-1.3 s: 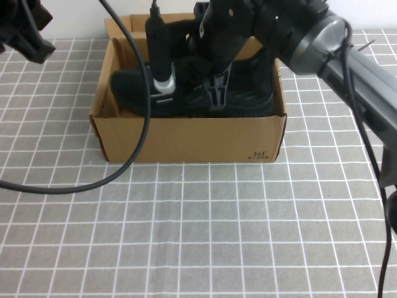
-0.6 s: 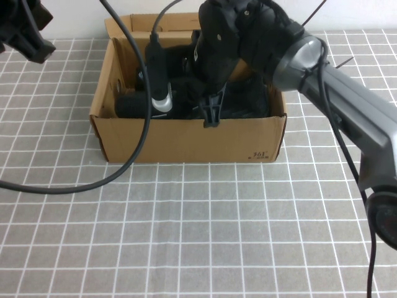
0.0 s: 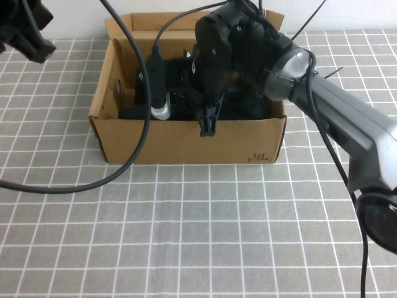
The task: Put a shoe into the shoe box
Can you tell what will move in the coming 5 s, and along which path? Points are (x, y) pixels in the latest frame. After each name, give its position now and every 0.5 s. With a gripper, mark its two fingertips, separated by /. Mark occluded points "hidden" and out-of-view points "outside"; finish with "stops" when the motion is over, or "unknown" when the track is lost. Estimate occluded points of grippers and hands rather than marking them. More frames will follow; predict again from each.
robot's left gripper: (46, 16)/(47, 17) (47, 16)/(47, 16) (57, 14)/(58, 14) outside outside outside (4, 215)/(4, 215) (46, 257)/(46, 257) (53, 269)/(53, 269) stops
robot's right gripper: (192, 111)/(192, 107) (193, 124)/(193, 100) (196, 78)/(197, 59) outside outside outside outside outside outside outside outside

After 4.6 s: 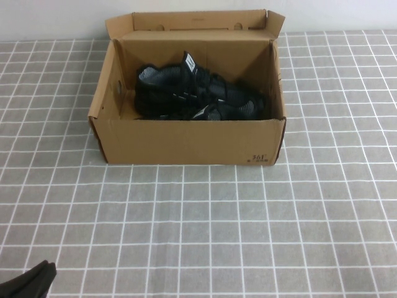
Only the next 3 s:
robot's left gripper: (53, 268)/(53, 269) (53, 269)/(53, 269) (53, 269)/(53, 269) (53, 269)/(53, 269) (45, 256)/(45, 256) outside outside

